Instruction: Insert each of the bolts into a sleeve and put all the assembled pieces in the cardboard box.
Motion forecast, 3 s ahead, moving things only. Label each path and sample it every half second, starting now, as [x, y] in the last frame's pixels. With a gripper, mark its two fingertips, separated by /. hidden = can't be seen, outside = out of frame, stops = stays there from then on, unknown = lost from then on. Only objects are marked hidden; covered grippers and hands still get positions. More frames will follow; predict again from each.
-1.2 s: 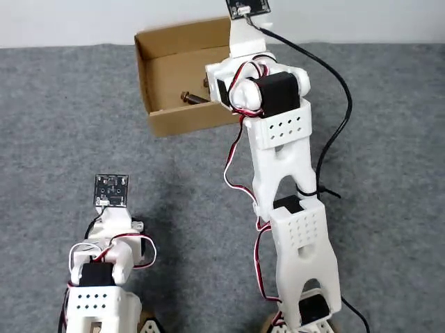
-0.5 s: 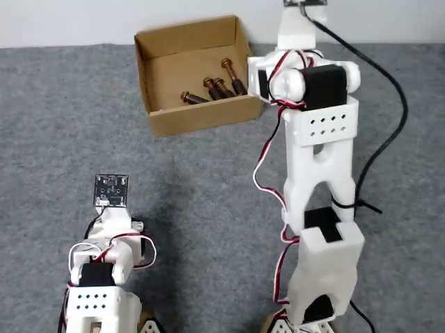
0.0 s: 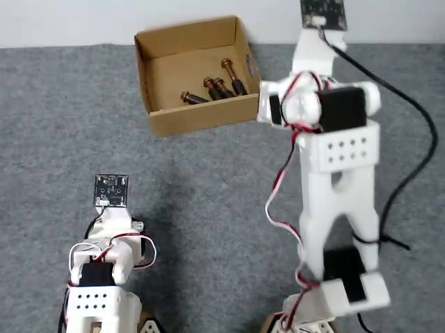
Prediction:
right gripper: [285, 99]/[307, 99] [305, 153]/[326, 155] [317, 192]/[331, 194] [316, 213]/[326, 214] [312, 224]/[319, 224] [306, 232]/[313, 232] [305, 241]/[312, 241]

